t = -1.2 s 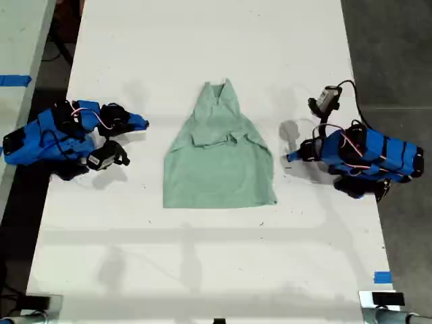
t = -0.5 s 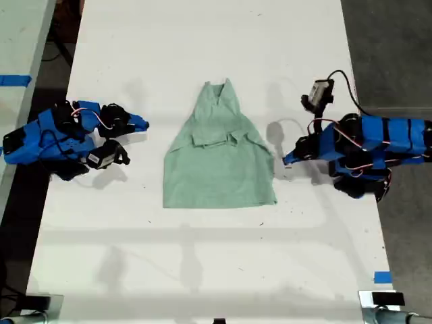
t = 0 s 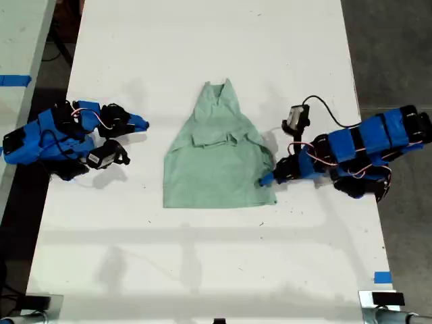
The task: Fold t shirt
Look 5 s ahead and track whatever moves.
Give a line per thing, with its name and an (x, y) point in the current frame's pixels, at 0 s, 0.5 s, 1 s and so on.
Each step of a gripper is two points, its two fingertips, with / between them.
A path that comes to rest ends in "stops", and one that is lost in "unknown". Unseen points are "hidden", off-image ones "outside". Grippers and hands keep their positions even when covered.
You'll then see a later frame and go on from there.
robot's right gripper: (278, 181)/(266, 181) (278, 183)/(276, 183) (260, 176)/(259, 176) (235, 189)/(233, 190) (232, 187)/(224, 190) (268, 171)/(259, 172) (296, 169)/(294, 169) (291, 162)/(289, 162) stops

